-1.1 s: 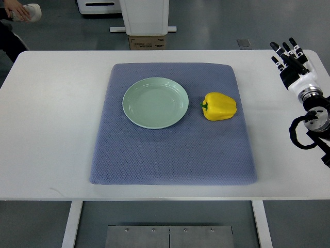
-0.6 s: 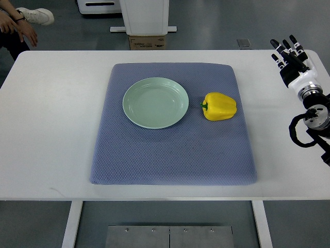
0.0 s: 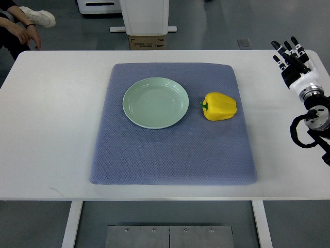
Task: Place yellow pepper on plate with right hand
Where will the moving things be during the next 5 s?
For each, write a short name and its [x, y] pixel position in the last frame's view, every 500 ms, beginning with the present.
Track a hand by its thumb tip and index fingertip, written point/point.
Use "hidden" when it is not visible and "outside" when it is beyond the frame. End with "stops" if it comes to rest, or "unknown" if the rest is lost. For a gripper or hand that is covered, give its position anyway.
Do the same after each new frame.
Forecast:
black and white robot hand: [273, 42]/[293, 38] [281, 39]/[303, 35] [290, 36]/[312, 33] [295, 29]/[319, 26] [285, 16]/[308, 7] [249, 33]/[271, 4] [233, 71]/[242, 27] [228, 100]/[225, 54] [218, 121]/[211, 79] [213, 124]/[203, 85] [210, 119]/[199, 86]
human hand on the left: [21, 41]/[24, 44] [20, 41]/[23, 43] [19, 40]/[22, 43] [18, 40]/[21, 44] [15, 44]/[18, 47] [11, 41]/[14, 44] [13, 40]/[15, 42] [12, 40]/[14, 43] [10, 41]/[12, 45] stops

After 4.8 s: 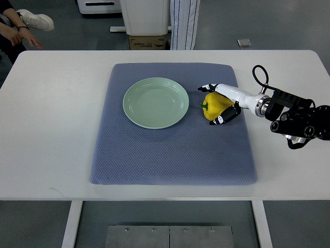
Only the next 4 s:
yellow bell pepper: [219, 106] [219, 98] [218, 90] [201, 86] [167, 95] [157, 100] [158, 102] [158, 105] [157, 108]
black and white robot hand: [210, 123]/[199, 89] [209, 114]/[200, 83] [208, 104]/[201, 76] [192, 100]/[184, 73] [158, 111]/[150, 82] [149, 116]/[140, 87] [172, 107]/[173, 77] [209, 93]/[224, 62] [237, 82]/[266, 49]
human hand on the left: [11, 42]/[13, 46] [11, 42]/[13, 46] [11, 42]/[13, 46] [11, 42]/[13, 46] [11, 42]/[13, 46] [11, 42]/[13, 46] [10, 40]/[12, 44] [8, 37]/[11, 41] [6, 34]/[10, 38]
human hand on the right: [31, 45]/[40, 49] [31, 45]/[40, 49] [31, 45]/[39, 49] [31, 45]/[39, 49] [31, 45]/[39, 49] [31, 45]/[39, 49] [30, 43]/[38, 46] [28, 39]/[36, 43] [26, 37]/[35, 40]

